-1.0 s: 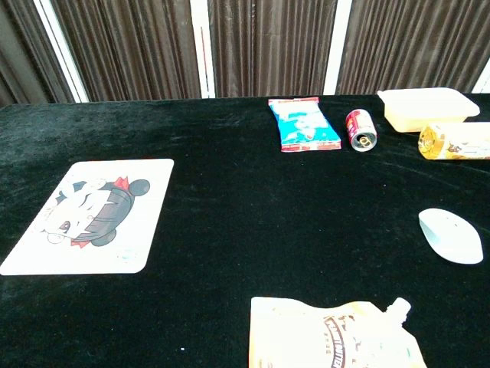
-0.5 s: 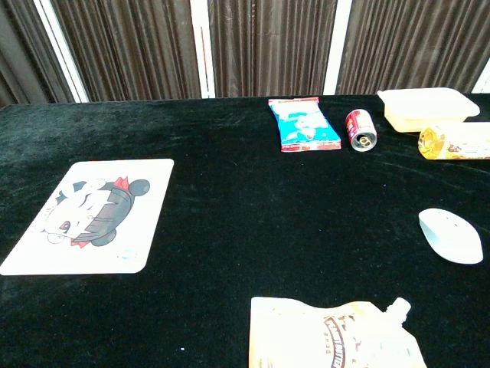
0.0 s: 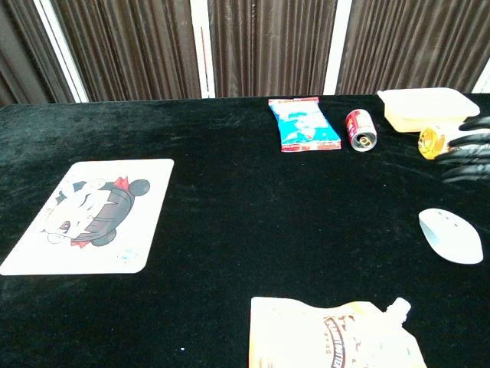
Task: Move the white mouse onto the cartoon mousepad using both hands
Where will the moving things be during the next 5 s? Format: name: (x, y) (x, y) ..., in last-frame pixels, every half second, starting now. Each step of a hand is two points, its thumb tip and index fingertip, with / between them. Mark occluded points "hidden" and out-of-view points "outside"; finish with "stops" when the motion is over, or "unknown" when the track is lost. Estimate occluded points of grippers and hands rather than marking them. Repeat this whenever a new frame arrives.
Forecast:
white computer mouse: (451, 236) (451, 236) (444, 235) (426, 232) (381, 192) (279, 193) (253, 226) (257, 230) stops
left robot hand: outside outside outside outside outside outside outside outside (12, 186)/(93, 89) (176, 232)/(269, 179) (224, 241)/(307, 207)
right robot hand: (488, 211)/(443, 181) (486, 229)/(403, 217) (472, 238)/(397, 229) (449, 247)/(400, 240) (404, 208)/(355, 202) (302, 206)/(253, 209) (287, 227)/(228, 231) (354, 192)/(255, 186) outside outside outside

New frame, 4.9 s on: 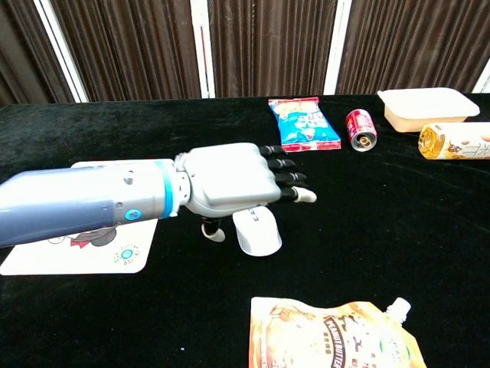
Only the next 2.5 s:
white computer mouse: (257, 230) (253, 232) (210, 211) (98, 195) (81, 214) (85, 221)
left robot hand: (222, 238)/(315, 199) (231, 249)/(276, 241) (186, 228)/(234, 222) (71, 209)/(123, 211) (56, 224)/(96, 233) (36, 207)/(127, 207)

